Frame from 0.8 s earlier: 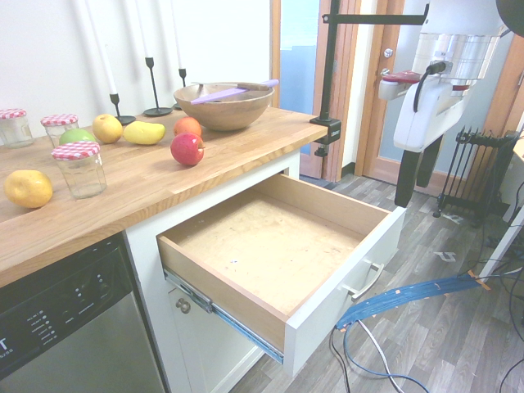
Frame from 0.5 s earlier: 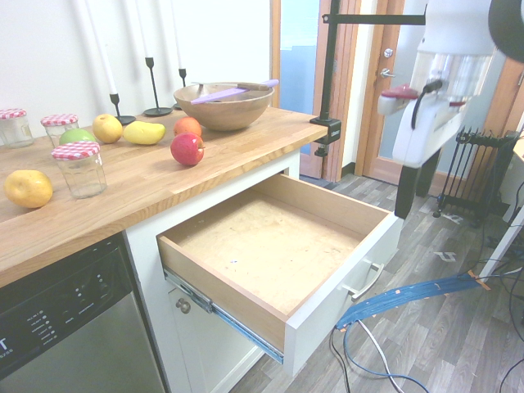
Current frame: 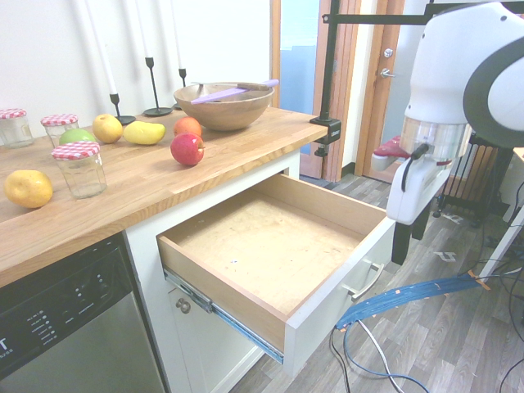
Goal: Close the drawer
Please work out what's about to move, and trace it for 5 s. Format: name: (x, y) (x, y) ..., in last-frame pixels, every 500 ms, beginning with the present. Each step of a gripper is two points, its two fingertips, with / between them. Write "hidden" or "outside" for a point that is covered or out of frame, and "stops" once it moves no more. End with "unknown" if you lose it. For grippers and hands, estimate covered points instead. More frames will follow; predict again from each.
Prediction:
white wooden drawer: (280, 260) (280, 260) (280, 260) (280, 260) (278, 259) (270, 255) (262, 251) (249, 242) (238, 235) (233, 232) (231, 230)
black two-finger gripper: (397, 264)/(417, 239) (396, 305)/(415, 278) (391, 307)/(407, 286) (385, 309)/(398, 294) (377, 308)/(388, 298) (361, 294)/(368, 287) (344, 280)/(349, 276) (314, 261)/(318, 259) (287, 244)/(291, 242) (273, 232)/(277, 230) (264, 220)/(269, 218)

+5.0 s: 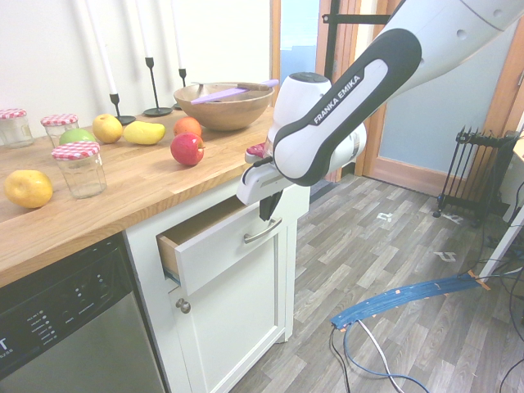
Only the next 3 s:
black two-finger gripper: (264, 220)/(269, 218) (263, 225)/(267, 223) (261, 231)/(265, 228) (260, 236)/(264, 233) (254, 228)/(258, 226) (249, 220)/(253, 218) (274, 237)/(279, 235)

